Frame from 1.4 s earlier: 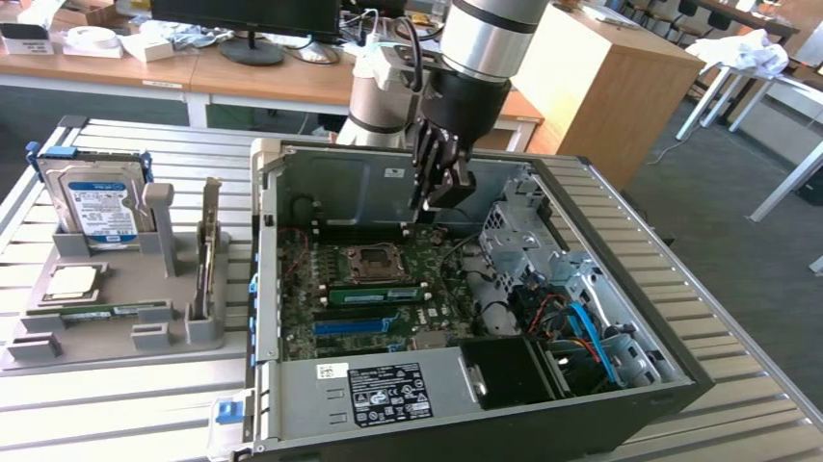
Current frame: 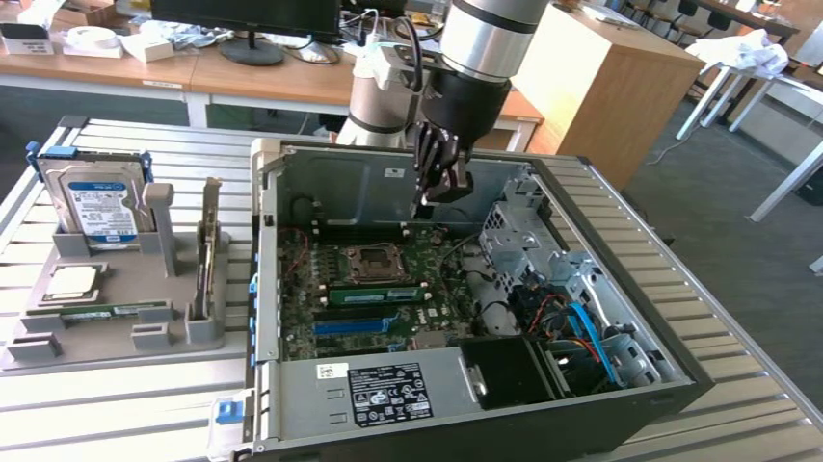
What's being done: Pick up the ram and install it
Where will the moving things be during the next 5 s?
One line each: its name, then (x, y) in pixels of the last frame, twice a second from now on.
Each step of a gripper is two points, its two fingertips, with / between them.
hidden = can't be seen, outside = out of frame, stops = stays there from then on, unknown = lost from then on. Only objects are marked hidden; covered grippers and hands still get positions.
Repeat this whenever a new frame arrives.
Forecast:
gripper: (420, 215)/(420, 216) (420, 215)/(420, 215) (421, 215)/(421, 216) (423, 215)/(423, 216) (427, 216)/(427, 216) (432, 216)/(432, 216) (437, 216)/(437, 216) (441, 216)/(441, 216) stops

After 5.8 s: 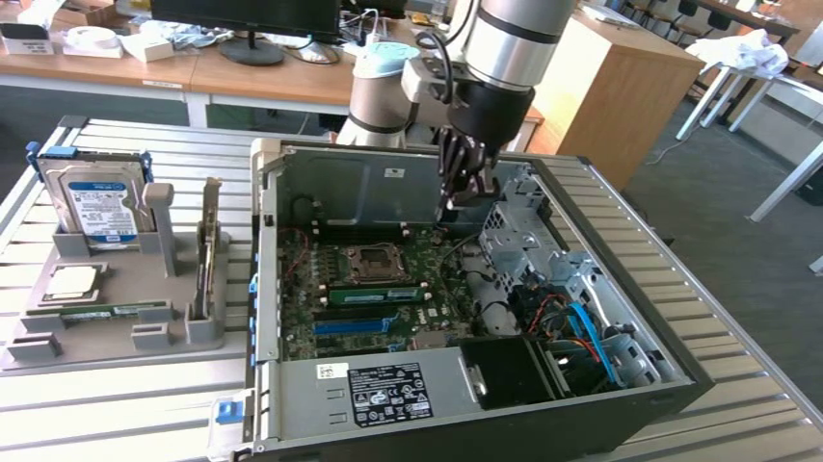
gripper: (445, 219)/(445, 219) (443, 223)/(444, 223) (442, 228)/(442, 228) (440, 232)/(440, 232) (439, 236)/(439, 236) (438, 240)/(438, 240) (437, 243)/(437, 243) (435, 245)/(435, 246) (434, 248)/(435, 248) (434, 251)/(434, 251) (432, 256)/(432, 256)

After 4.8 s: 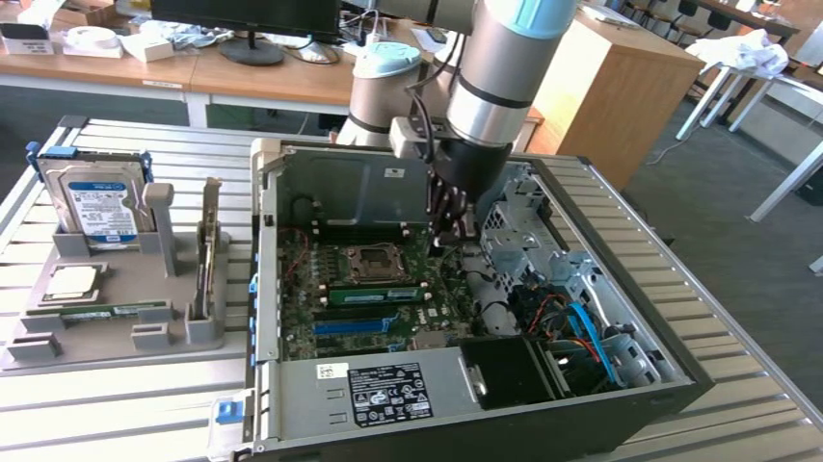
gripper: (433, 252)/(433, 252) (430, 260)/(430, 260) (429, 263)/(429, 263) (428, 265)/(429, 265) (428, 267)/(428, 267) (427, 270)/(427, 270) (426, 272)/(426, 272) stops

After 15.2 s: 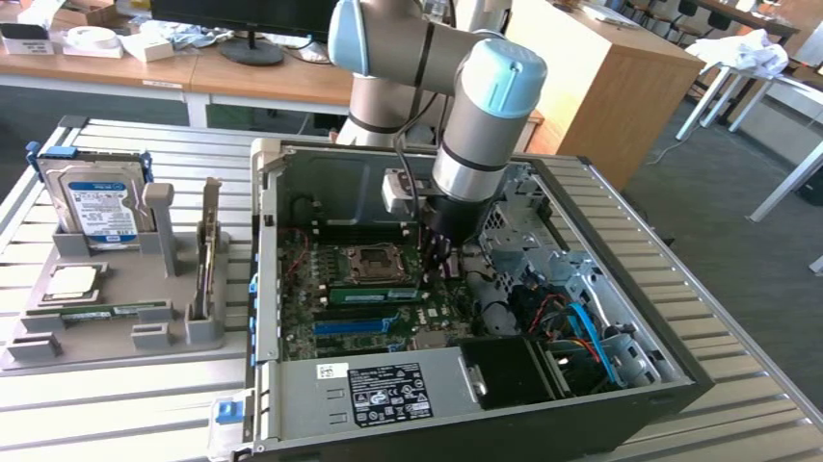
gripper: (423, 287)/(423, 287) (423, 285)/(423, 285) (425, 281)/(425, 281) (426, 277)/(426, 277) (428, 273)/(428, 273) (428, 272)/(428, 272) (425, 272)/(425, 272) (417, 272)/(417, 272) (406, 272)/(406, 272) (398, 272)/(398, 272) (389, 272)/(389, 272)

